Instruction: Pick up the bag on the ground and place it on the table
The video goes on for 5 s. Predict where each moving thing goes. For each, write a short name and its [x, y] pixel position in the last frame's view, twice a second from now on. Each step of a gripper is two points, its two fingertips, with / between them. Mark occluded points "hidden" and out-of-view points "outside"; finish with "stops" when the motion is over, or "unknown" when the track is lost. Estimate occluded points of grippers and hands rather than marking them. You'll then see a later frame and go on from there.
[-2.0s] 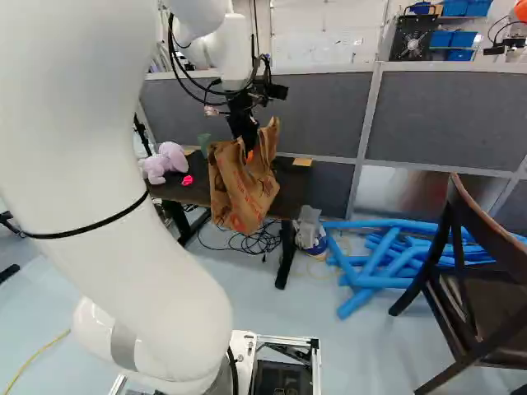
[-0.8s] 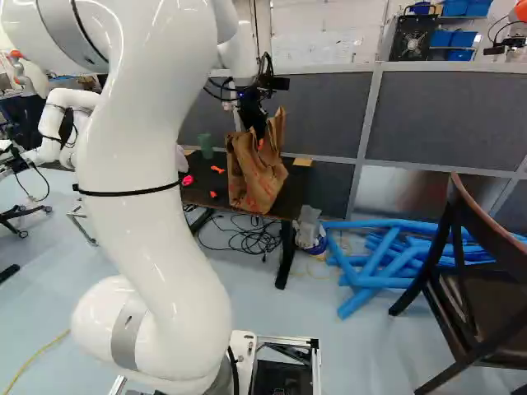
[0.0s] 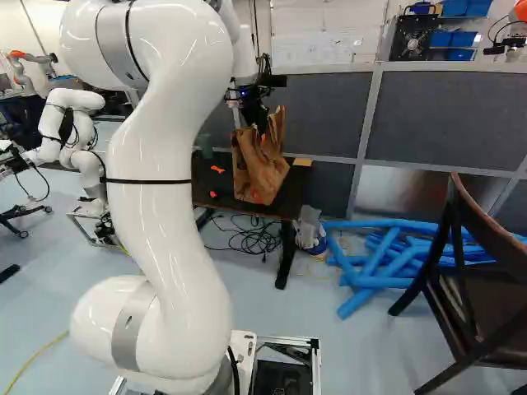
brown paper bag: [259, 161] [258, 160] [254, 161] [251, 163] [254, 165] [257, 165] [258, 164] [258, 165] [259, 169] [259, 173] [259, 173]
black gripper with orange fingertips: [259, 142]/[263, 143] [259, 141]/[262, 142] [255, 142]/[259, 143] [254, 142]/[257, 143] [252, 142]/[255, 142] [251, 143]/[254, 142] [251, 144]/[254, 142] [252, 146]/[255, 144] [254, 152]/[257, 151] [253, 158]/[257, 157] [251, 158]/[259, 156]

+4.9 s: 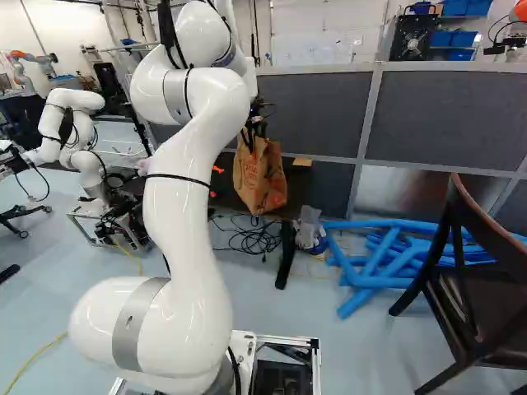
brown paper bag: [259, 174] [259, 172] [259, 172] [259, 172] [259, 172] [260, 171] [260, 170] [261, 167] [263, 162] [266, 156] [268, 152]
black gripper with orange fingertips: [253, 159]/[257, 157] [242, 155]/[268, 150] [237, 149]/[272, 143] [236, 143]/[270, 137] [234, 137]/[268, 131] [233, 134]/[268, 128] [232, 131]/[268, 125] stops

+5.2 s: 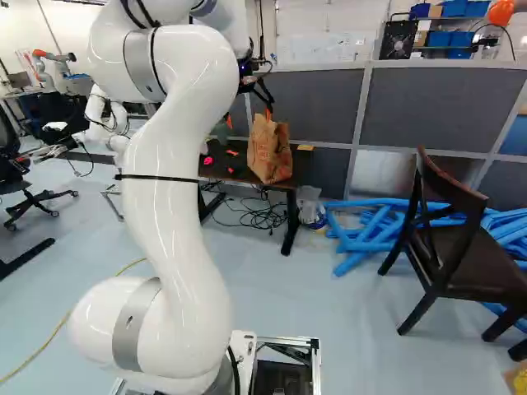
black gripper with orange fingertips: [231, 129]/[268, 123] [231, 129]/[268, 123] [231, 130]/[268, 123] [232, 131]/[268, 123] [233, 134]/[269, 124] [233, 139]/[269, 128] [233, 146]/[269, 133] [233, 153]/[269, 139] [229, 158]/[267, 148] [225, 163]/[265, 157] [220, 169]/[263, 167]

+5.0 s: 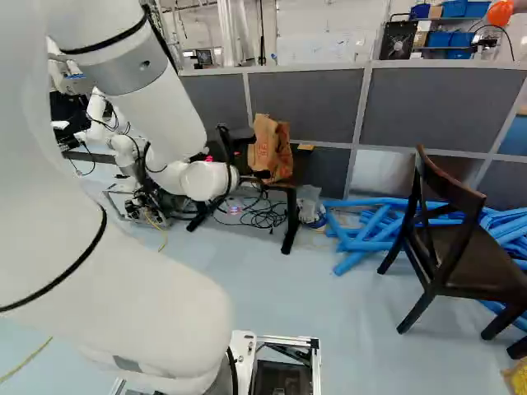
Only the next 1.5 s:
black gripper with orange fingertips: [220, 169]/[263, 167] [213, 174]/[263, 175] [209, 176]/[262, 181] [207, 178]/[262, 184]

